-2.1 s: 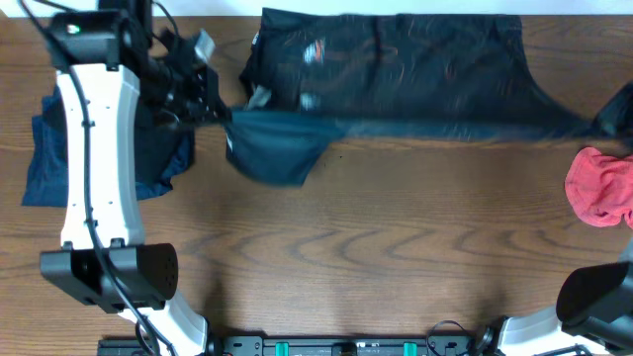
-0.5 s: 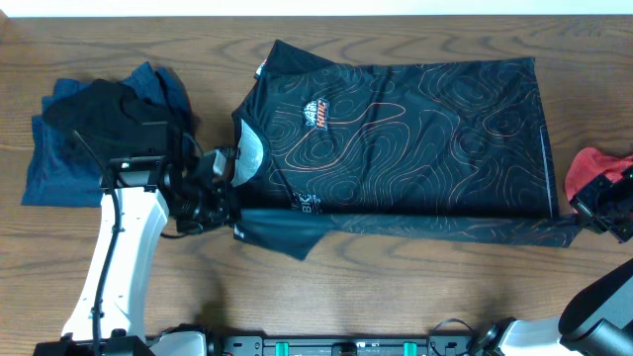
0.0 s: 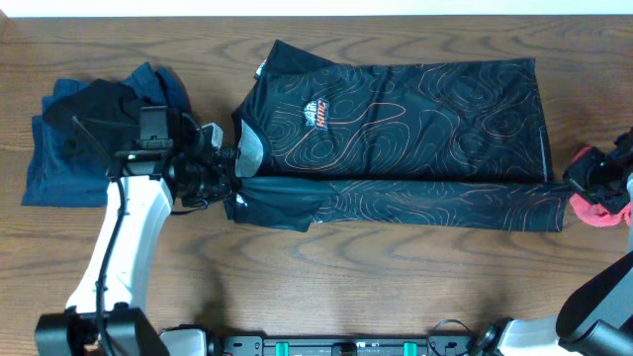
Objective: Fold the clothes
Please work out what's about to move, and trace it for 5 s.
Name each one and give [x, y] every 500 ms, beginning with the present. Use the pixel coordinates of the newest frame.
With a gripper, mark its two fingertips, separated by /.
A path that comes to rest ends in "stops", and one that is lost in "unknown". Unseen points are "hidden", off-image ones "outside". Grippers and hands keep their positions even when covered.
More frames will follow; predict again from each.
robot's left gripper: [238, 184]/[239, 184] [242, 167]/[243, 167] [244, 154]/[245, 153] [239, 157]/[252, 154] [277, 176]/[290, 174] [293, 180]/[315, 184] [294, 186]/[316, 191] [304, 189]/[325, 198] [306, 178]/[321, 185] [312, 180]/[314, 181] [318, 157]/[319, 158]
robot's right gripper: [578, 187]/[578, 187] [569, 174]/[569, 174] [556, 171]/[556, 171] [543, 159]/[552, 168] [525, 192]/[534, 200] stops

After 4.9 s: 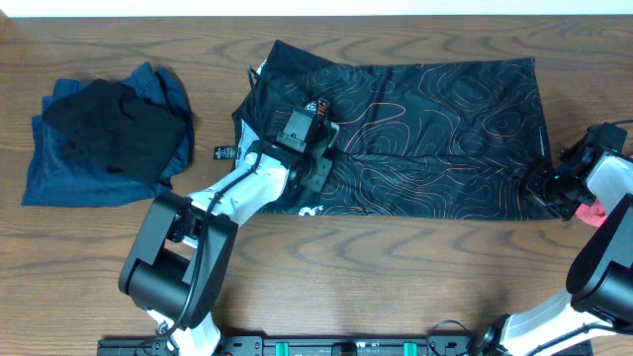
black patterned jersey: [390, 139] [390, 139] [390, 139] [392, 139] [393, 147] [393, 167] [392, 180] stops
robot's left gripper: [317, 165]/[318, 166] [299, 163]/[316, 171] [247, 148]/[267, 150] [247, 168]/[267, 169] [242, 191]/[262, 191] [237, 212]/[258, 211] [235, 229]/[256, 228] [229, 158]/[262, 157] [237, 84]/[271, 84] [251, 94]/[279, 94] [267, 90]/[283, 90]
robot's right gripper: [522, 196]/[531, 204] [523, 196]/[531, 204] [526, 189]/[534, 196] [530, 183]/[538, 190] [525, 205]/[538, 214] [532, 235]/[540, 241] [554, 272]/[558, 275] [558, 199]/[570, 213] [528, 178]/[557, 203] [523, 184]/[552, 209] [523, 185]/[550, 209]

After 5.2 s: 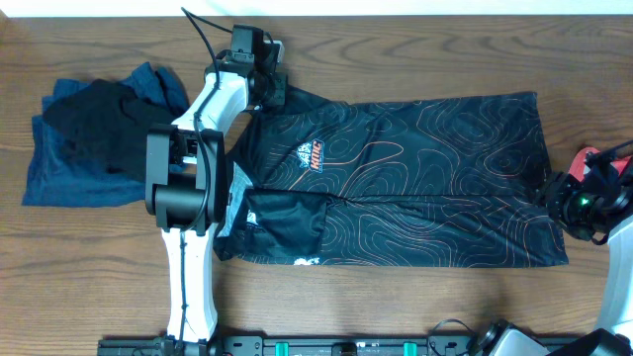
black patterned jersey: [390, 183] [390, 183] [391, 181] [390, 182] [390, 182] [390, 182] [390, 185] [389, 199] [389, 211] [389, 217] [389, 218]
robot's left gripper: [279, 92]/[280, 92] [281, 89]/[282, 89] [283, 76]/[284, 76] [271, 89]/[272, 89] [269, 89]/[270, 89] [269, 90]/[270, 90] [268, 102]/[269, 102] [262, 138]/[263, 138] [252, 160]/[253, 160] [250, 181]/[251, 181] [252, 209]/[253, 209]
robot's right gripper: [527, 189]/[548, 207] [536, 167]/[563, 186] [530, 98]/[563, 112] [518, 101]/[549, 114] [514, 96]/[535, 103] [530, 103]/[530, 103] [542, 109]/[542, 109] [556, 155]/[556, 155] [569, 197]/[569, 197] [569, 204]/[569, 204] [571, 208]/[571, 208]

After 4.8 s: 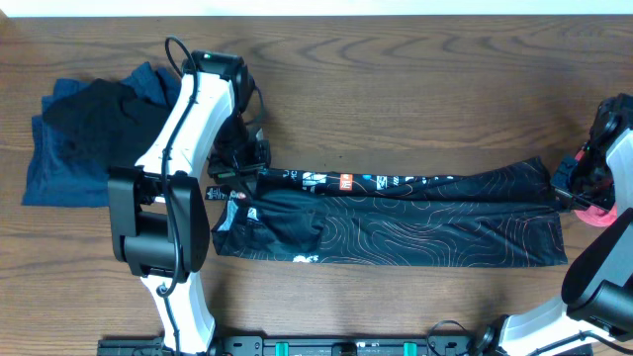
robot's left gripper: [253, 199]/[254, 199] [251, 218]/[253, 218] [243, 221]/[261, 219] [248, 209]/[266, 207] stops
robot's right gripper: [569, 206]/[569, 206] [571, 216]/[573, 217] [567, 215]/[578, 221] [550, 208]/[580, 224] [538, 223]/[563, 237] [536, 233]/[548, 241] [536, 231]/[550, 240] [541, 220]/[556, 229] [548, 225]/[548, 226] [542, 244]/[542, 244] [558, 257]/[558, 257]

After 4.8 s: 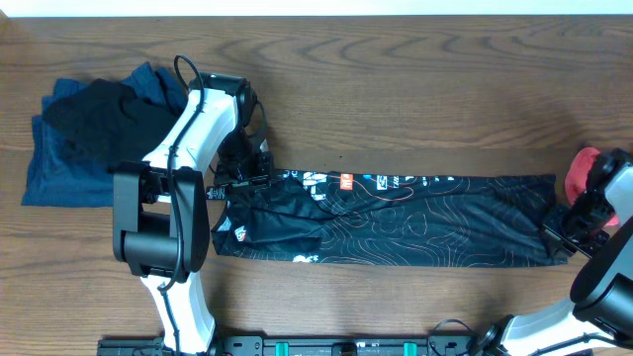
black patterned jersey: [389, 220] [389, 220] [389, 220] [389, 220] [389, 220] [389, 220] [393, 217] [383, 216] [368, 217] stops
robot's right gripper: [553, 255]/[553, 255] [559, 258]/[560, 258] [561, 248]/[565, 251] [546, 211]/[574, 231] [535, 215]/[566, 236] [544, 222]/[549, 226] [555, 218]/[555, 218] [516, 191]/[516, 191] [453, 189]/[453, 189] [422, 206]/[423, 206] [409, 206]/[415, 205]

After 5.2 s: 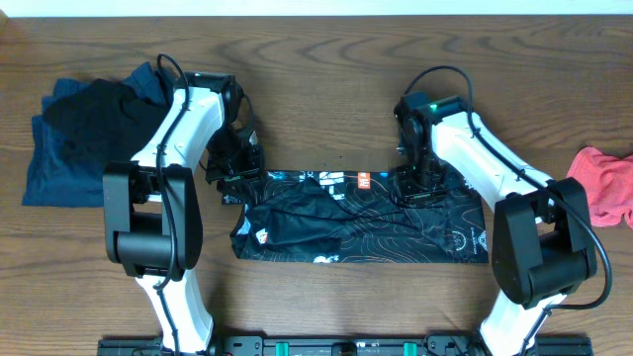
robot's right gripper: [420, 205]/[425, 204] [460, 203]/[469, 203] [448, 225]/[454, 225] [429, 225]/[437, 225] [409, 236]/[412, 235] [438, 194]/[457, 194] [450, 188]/[469, 189] [449, 206]/[467, 207] [421, 224]/[438, 221] [406, 242]/[426, 238] [414, 240]/[414, 240]

